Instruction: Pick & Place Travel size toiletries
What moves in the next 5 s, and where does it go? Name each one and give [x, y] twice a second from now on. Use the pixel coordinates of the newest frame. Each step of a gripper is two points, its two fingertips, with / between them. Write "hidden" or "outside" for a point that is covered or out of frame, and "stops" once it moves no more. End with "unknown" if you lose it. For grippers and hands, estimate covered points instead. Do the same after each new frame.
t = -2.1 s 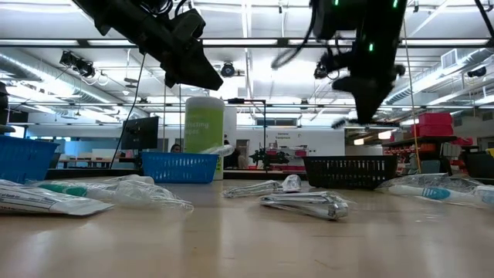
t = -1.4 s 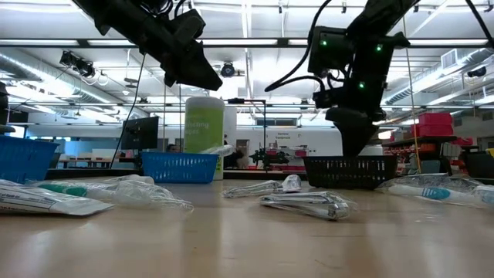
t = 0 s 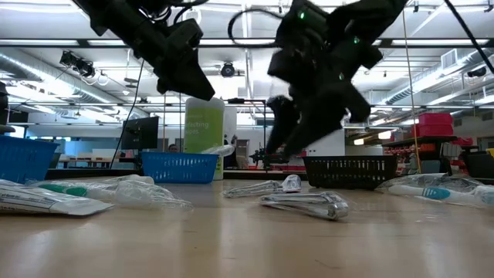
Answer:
small white toothpaste tube: [291, 184] [293, 184] [302, 183] hidden hidden hidden hidden hidden hidden hidden hidden
wrapped silver nail clipper: [254, 189] [254, 189] [246, 189] [241, 189] stops
robot's left gripper: [211, 98]/[213, 94] [210, 98]/[213, 95] [210, 98]/[213, 95] [210, 98]/[213, 95] [209, 99]/[212, 96] [209, 99]/[212, 95] [214, 91]/[215, 86] [213, 66]/[212, 58] [208, 57]/[205, 48] [242, 116]/[240, 105] [246, 191]/[250, 189]
robot's right gripper: [284, 157]/[269, 153] [303, 193]/[282, 184] [301, 198]/[292, 195] [297, 127]/[294, 131] outside outside outside [330, 42]/[331, 53] [283, 96]/[291, 100] [282, 114]/[288, 113] [277, 112]/[283, 111]

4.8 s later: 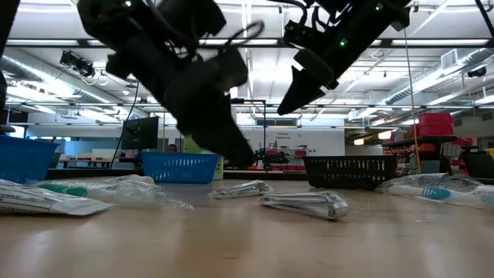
wrapped silver nail clipper: [241, 189] [242, 189] [220, 172] [117, 121] [15, 110] hidden hidden hidden hidden hidden hidden
wrapped green and white toothbrush: [108, 193] [108, 193] [108, 193] [108, 193] [108, 193] [108, 193] [108, 193] [108, 193] [104, 192] [137, 151] [179, 101]
robot's left gripper: [251, 166]/[253, 162] [242, 193]/[244, 194] [223, 186]/[224, 185] [125, 96]/[126, 94] outside outside [68, 78]/[68, 68] [138, 67]/[135, 56] [102, 183]/[86, 182] [100, 201]/[98, 201] [193, 102]/[192, 102]

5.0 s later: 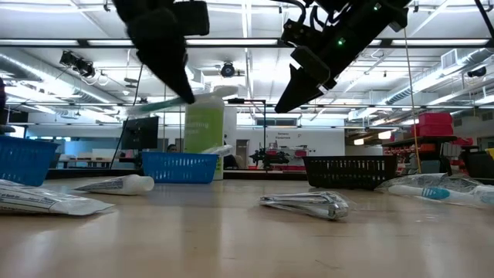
wrapped green and white toothbrush: [179, 101] [187, 133] [191, 143] [193, 147] [196, 152] stops
white-capped toothpaste tube: [117, 185] [117, 185] [117, 185] [117, 185] [117, 185] [117, 185] [118, 185] [130, 179] [185, 150] [198, 142] [201, 140]
robot's left gripper: [193, 102]/[192, 102] [200, 135]/[201, 134] [194, 137]/[199, 137] [226, 105]/[227, 100] [227, 98]/[227, 94] [149, 151]/[140, 148] [134, 171]/[114, 170] [133, 198]/[119, 200] [195, 157]/[192, 157] [219, 140]/[218, 139] [223, 135]/[222, 134]
robot's right gripper: [276, 111]/[282, 111] [276, 111]/[281, 110] [274, 110]/[279, 110] [267, 102]/[272, 105] [310, 110]/[314, 121] [306, 105]/[311, 114] [306, 105]/[311, 113] [295, 101]/[302, 109] [237, 125]/[244, 131] [232, 133]/[238, 138] [229, 129]/[233, 132]

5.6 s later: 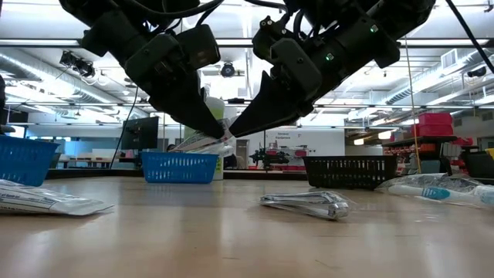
wrapped silver nail clipper: [306, 205] [306, 205] [306, 205] [306, 205] [306, 205] [306, 205] [305, 204] [299, 203] [274, 176] [160, 77] [9, 113]
white-capped toothpaste tube: [205, 137] [278, 129] [432, 57] hidden hidden hidden hidden hidden hidden hidden hidden
robot's left gripper: [222, 136]/[222, 135] [223, 137]/[221, 134] [225, 136]/[225, 133] [225, 135]/[228, 133] [227, 136]/[231, 133] [250, 109]/[251, 100] [266, 126]/[255, 116] [316, 204]/[302, 209] [279, 205]/[275, 206] [168, 59]/[166, 57] [38, 128]/[39, 127]
robot's right gripper: [231, 131]/[233, 133] [282, 138]/[283, 139] outside outside outside outside outside outside outside [295, 67]/[302, 73] [285, 112]/[295, 113]

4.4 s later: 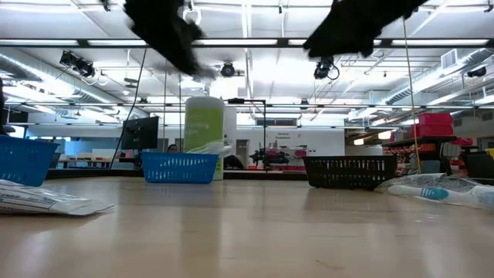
wrapped silver nail clipper: [190, 69] [39, 106] hidden hidden hidden hidden hidden hidden hidden hidden hidden
wrapped blue and white toothbrush: [440, 192] [440, 192] [440, 192] [440, 192] [440, 192] [440, 192] [440, 192] [439, 192] [397, 174] [277, 95] [236, 59]
robot's left gripper: [195, 77]/[192, 75] [68, 106]/[68, 104] [6, 161]/[9, 160] [35, 143]/[36, 138] [130, 55]/[129, 46] [142, 47]/[142, 40] [153, 52]/[156, 48] [159, 56]/[163, 53] [160, 58]/[164, 56] [161, 59]/[165, 56] [172, 66]/[174, 60]
robot's right gripper: [304, 46]/[308, 53] [284, 111]/[294, 112] [279, 106]/[289, 107] [267, 94]/[275, 99] [267, 94]/[274, 99] [280, 91]/[281, 101] [396, 140]/[404, 148] [424, 197]/[431, 195] [394, 190]/[394, 191] [252, 80]/[252, 80] [231, 63]/[232, 63]

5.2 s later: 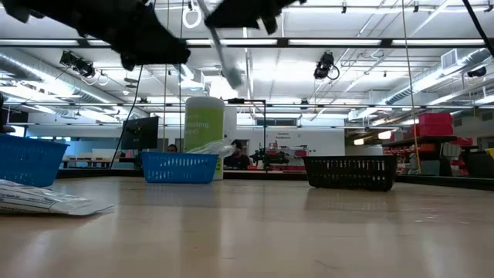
wrapped blue and white toothbrush: [219, 44] [215, 36] [215, 36] [213, 43] [201, 69] [194, 117] [194, 148] stops
robot's left gripper: [187, 60]/[189, 54] [209, 44]/[210, 37] [213, 41]/[214, 33] [215, 34]/[215, 33] [207, 76]/[207, 75] [190, 124]/[190, 124] [177, 152]/[177, 154] [190, 118]/[190, 118] [210, 81]/[205, 75] [225, 80]/[217, 72] [229, 85]/[223, 79]
robot's right gripper: [209, 26]/[210, 28] [198, 4]/[200, 7] [198, 7]/[199, 9] [199, 14]/[201, 18] [248, 47]/[253, 51] [270, 75]/[276, 77] [277, 87]/[282, 89] [282, 88]/[286, 94] [329, 72]/[329, 92] [436, 76]/[425, 105] outside

